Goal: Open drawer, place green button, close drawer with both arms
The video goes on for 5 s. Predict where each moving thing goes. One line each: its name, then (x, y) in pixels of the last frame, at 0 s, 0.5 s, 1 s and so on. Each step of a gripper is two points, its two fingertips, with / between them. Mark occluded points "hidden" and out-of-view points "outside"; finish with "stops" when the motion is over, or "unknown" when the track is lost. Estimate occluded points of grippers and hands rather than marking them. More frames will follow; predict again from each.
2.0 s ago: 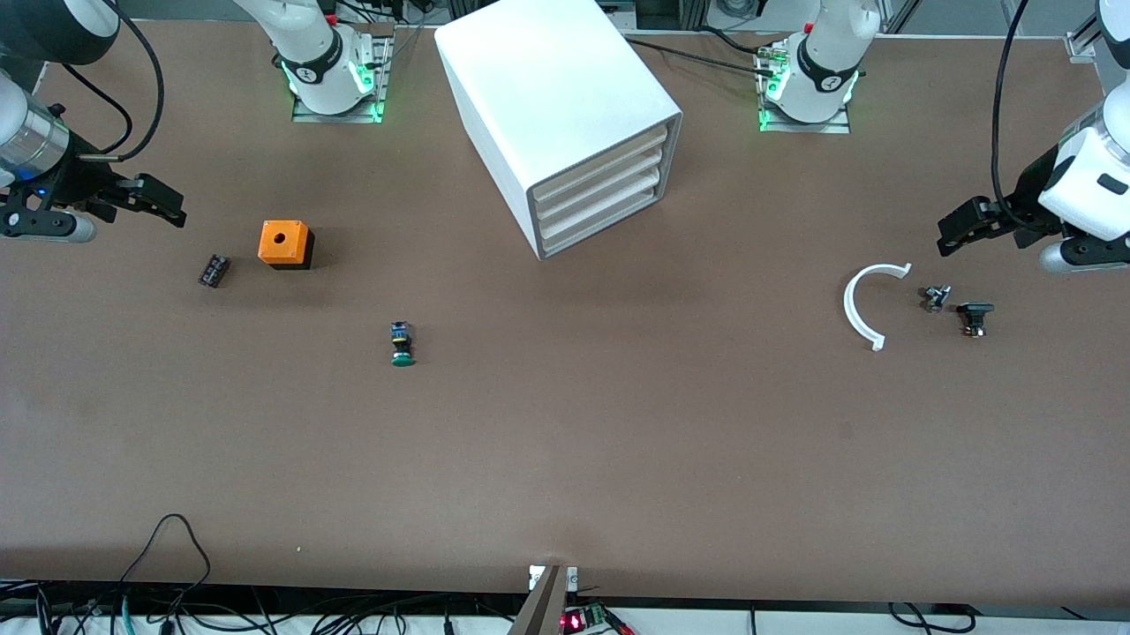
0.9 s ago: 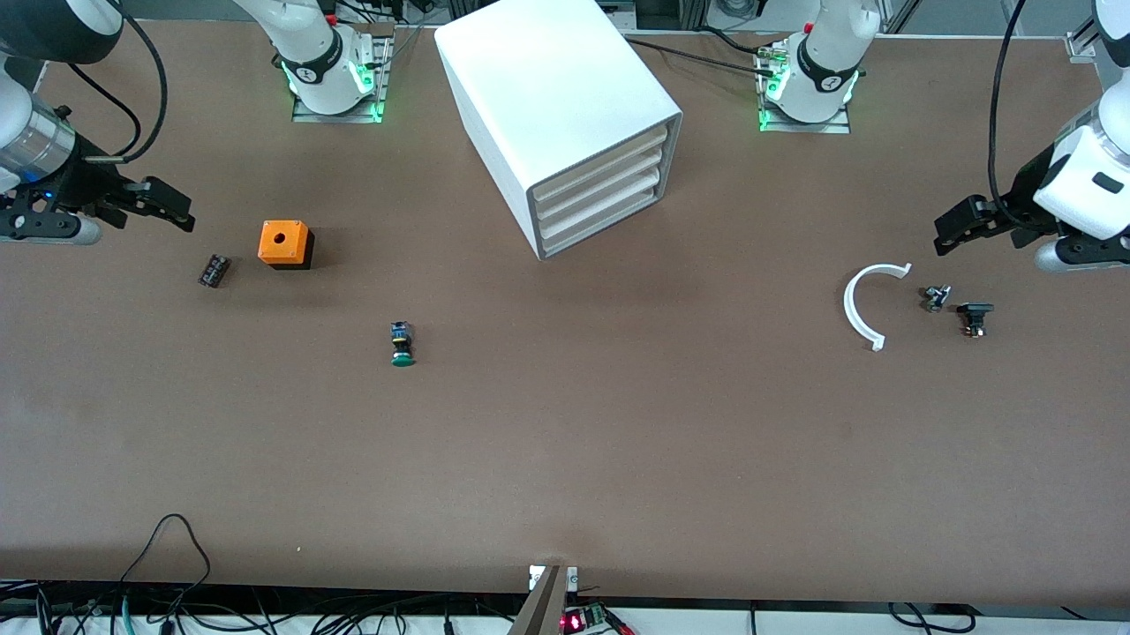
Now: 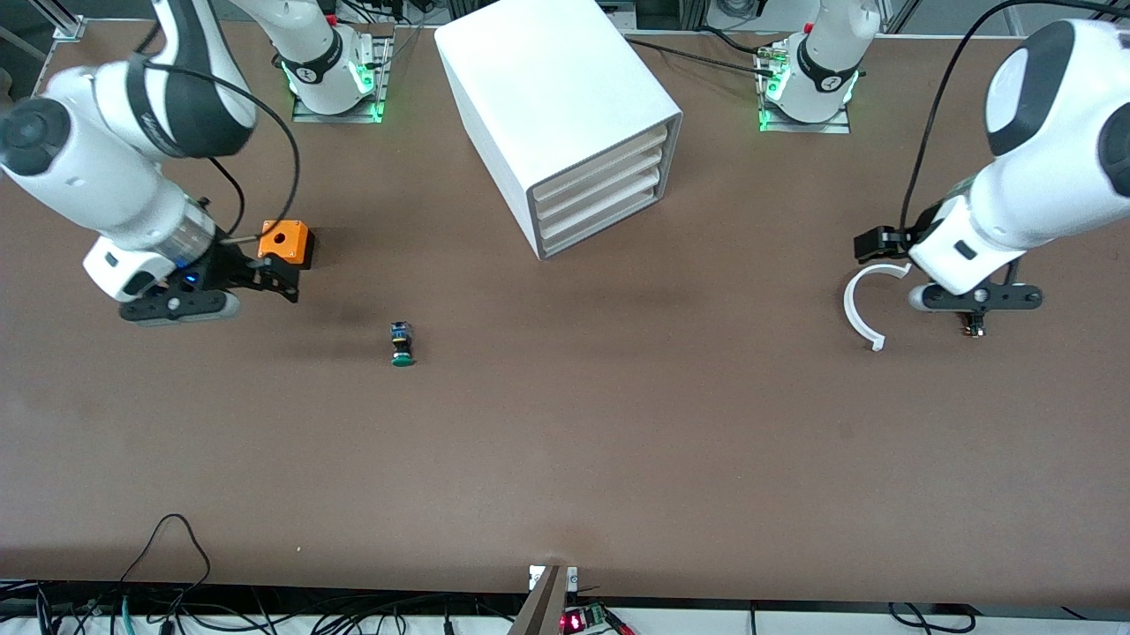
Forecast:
green push button: (403, 344) (403, 344) (403, 344) (403, 344) (403, 344) (403, 344) (403, 344) (407, 349) (424, 352) (466, 345) (543, 307)
white drawer: (574, 175) (574, 175) (574, 175) (574, 175) (574, 175) (574, 175) (611, 218) (622, 235) stops
robot's left gripper: (861, 257)/(926, 257) (797, 268)/(849, 274) (707, 261)/(736, 268) (646, 218)/(666, 232) (610, 190)/(628, 201) (607, 189)/(617, 195) (641, 236)/(645, 238) (666, 274)/(680, 279) (682, 277)/(704, 289) (779, 311)/(802, 322) (899, 287)/(950, 320)
robot's right gripper: (236, 304)/(294, 299) (325, 330)/(377, 327) (355, 343)/(404, 339) (371, 341)/(418, 334) (377, 340)/(422, 331) (378, 339)/(422, 331) (390, 339)/(415, 334) (396, 346)/(414, 343) (404, 353)/(421, 350) (448, 343)/(467, 335) (547, 304)/(562, 289)

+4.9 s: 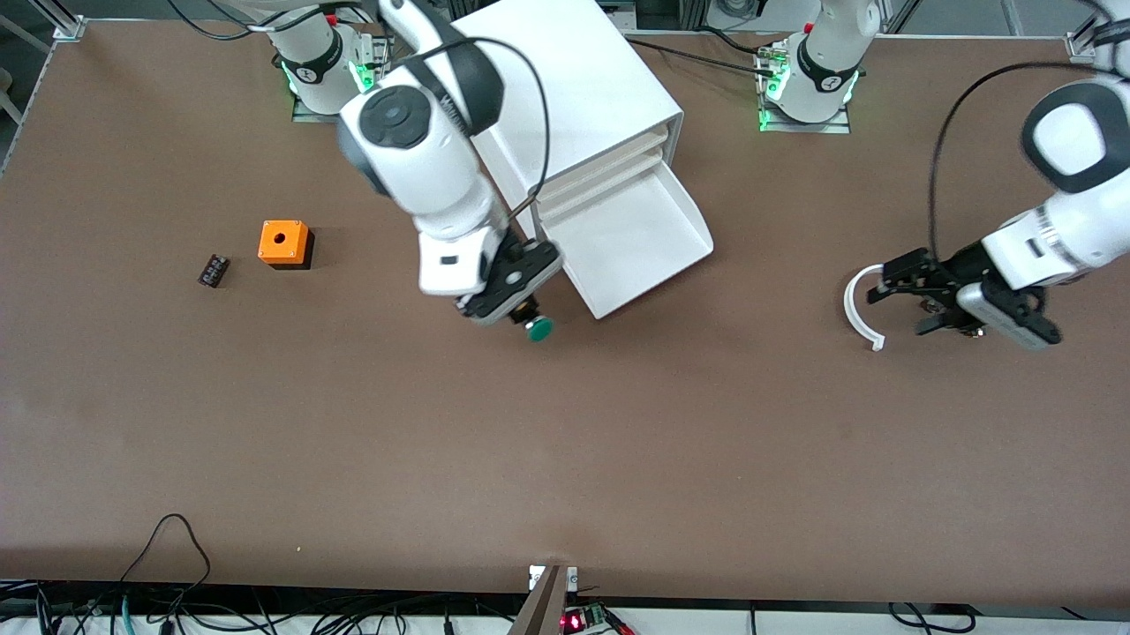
green push button: (528, 317) (578, 281) (629, 244) (624, 250) (620, 256) (620, 256) (620, 256) (620, 256) (620, 256) (618, 252) (597, 222)
white drawer: (623, 236) (623, 236) (623, 236) (623, 236) (623, 236) (623, 236) (623, 236) (623, 236) (623, 236) (621, 233) (597, 203)
robot's left gripper: (866, 302)/(911, 330) (953, 249)/(1020, 279) (950, 241)/(1025, 252) (956, 248)/(1032, 257) (954, 252)/(1028, 250) (943, 259)/(1014, 257) (858, 300)/(920, 297) (743, 326)/(789, 313) (673, 312)/(714, 295) (654, 293)/(693, 275) (628, 262)/(668, 246)
robot's right gripper: (512, 320)/(529, 307) (607, 276)/(614, 259) (626, 255)/(624, 239) (623, 259)/(618, 244) (624, 260)/(616, 235) (632, 275)/(626, 231) (526, 320)/(566, 273) (366, 345)/(432, 334) (213, 321)/(278, 333) (129, 257)/(196, 275) (96, 220)/(160, 231)

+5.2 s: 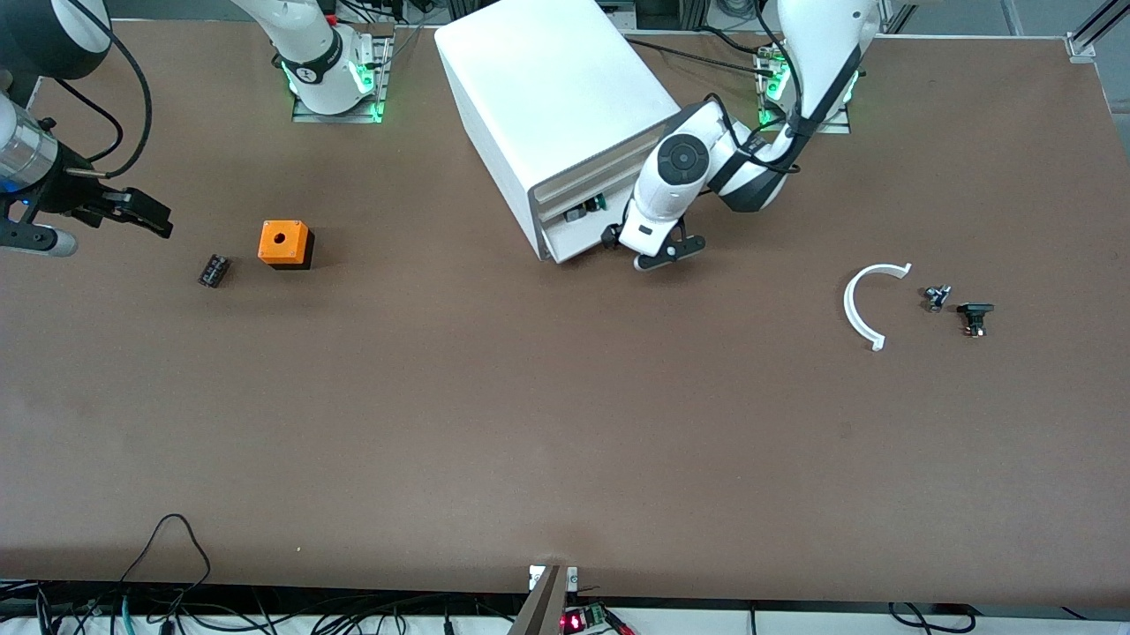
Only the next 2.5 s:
robot's left gripper: (614, 244)/(655, 230) (599, 219)/(641, 208) (609, 230)/(651, 217) (723, 331)/(763, 305) (849, 308)/(908, 293) (956, 275)/(1024, 268)
robot's right gripper: (102, 222)/(166, 232) (100, 225)/(166, 235) (100, 233)/(166, 241) (73, 233)/(142, 242) (62, 231)/(133, 241) (61, 227)/(132, 236)

